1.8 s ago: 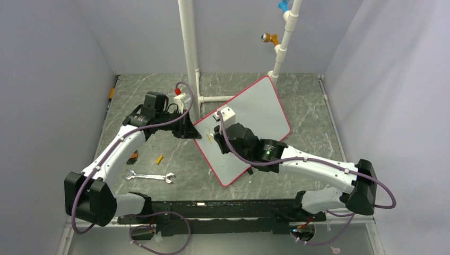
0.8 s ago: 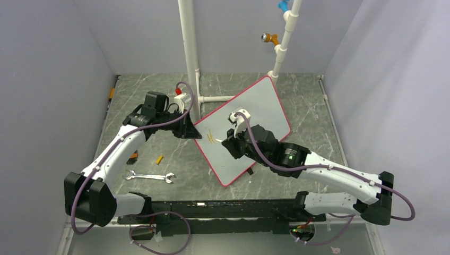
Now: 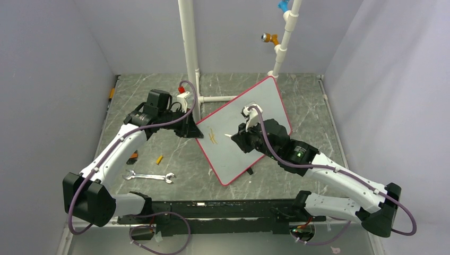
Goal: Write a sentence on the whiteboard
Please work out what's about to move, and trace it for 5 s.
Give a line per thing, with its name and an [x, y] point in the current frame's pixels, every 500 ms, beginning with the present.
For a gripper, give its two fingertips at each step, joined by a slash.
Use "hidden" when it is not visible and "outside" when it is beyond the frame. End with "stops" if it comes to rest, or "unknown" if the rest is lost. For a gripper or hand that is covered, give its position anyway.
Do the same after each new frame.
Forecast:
white marker: [236, 138] [234, 137] [233, 135] [230, 134] [226, 135] [229, 139] [229, 135] [230, 134] [233, 138] [235, 133] [235, 129]
robot's right gripper: [233, 136]/[234, 135] [230, 135]/[232, 135] [229, 133]/[230, 132] [226, 132]/[227, 131] [223, 134]/[224, 134] [225, 137]/[226, 136] [227, 133]/[228, 133] [226, 131]/[227, 130] [229, 136]/[230, 135] [232, 132]/[233, 131] [231, 127]/[232, 127]

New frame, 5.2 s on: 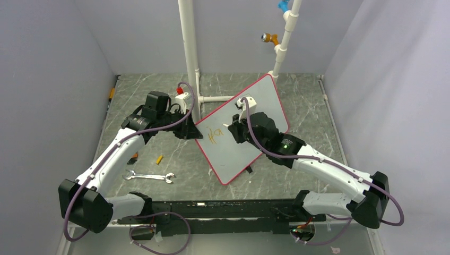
white marker: [233, 129] [233, 129] [238, 139] [239, 137] [235, 132] [234, 128] [235, 128] [237, 128] [238, 128] [242, 122] [242, 122]
robot's right gripper: [230, 126]/[231, 126] [230, 127]/[231, 126] [234, 137]/[235, 136] [235, 135]/[236, 134] [232, 130]/[233, 129] [230, 125]/[231, 125] [235, 122]/[236, 121] [233, 127]/[234, 127] [232, 129]/[233, 128] [241, 119]/[242, 119] [240, 120]/[241, 119]

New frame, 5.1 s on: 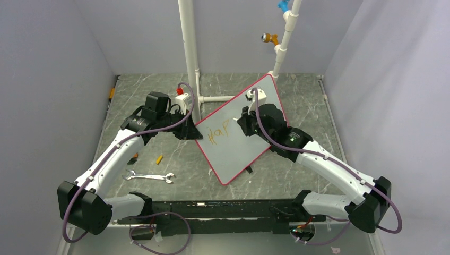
white marker: [242, 123] [240, 122] [240, 122] [242, 127] [244, 132] [243, 125] [242, 122] [244, 122] [243, 125] [246, 122] [252, 120]
robot's right gripper: [239, 120]/[241, 120] [238, 120]/[239, 119] [237, 120]/[239, 120] [240, 126]/[241, 125] [242, 132]/[243, 131] [241, 121]/[242, 120] [239, 119]/[240, 118] [241, 119]/[243, 118] [240, 123]/[241, 123] [244, 120]/[245, 120] [250, 118]/[252, 117]

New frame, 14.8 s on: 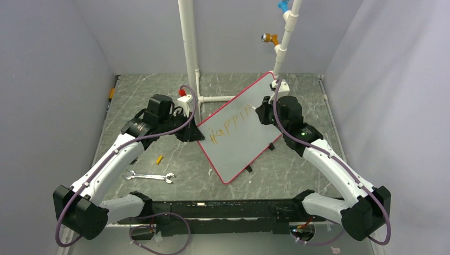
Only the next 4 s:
white marker: [259, 112] [260, 109] [259, 107] [261, 111] [263, 113] [266, 106] stops
robot's right gripper: [258, 109]/[259, 109] [258, 106]/[260, 106] [257, 104]/[258, 104] [258, 113]/[259, 113] [262, 112]/[263, 111] [264, 103]/[265, 103] [264, 100]/[266, 100] [260, 101]/[262, 101] [260, 105]/[261, 105]

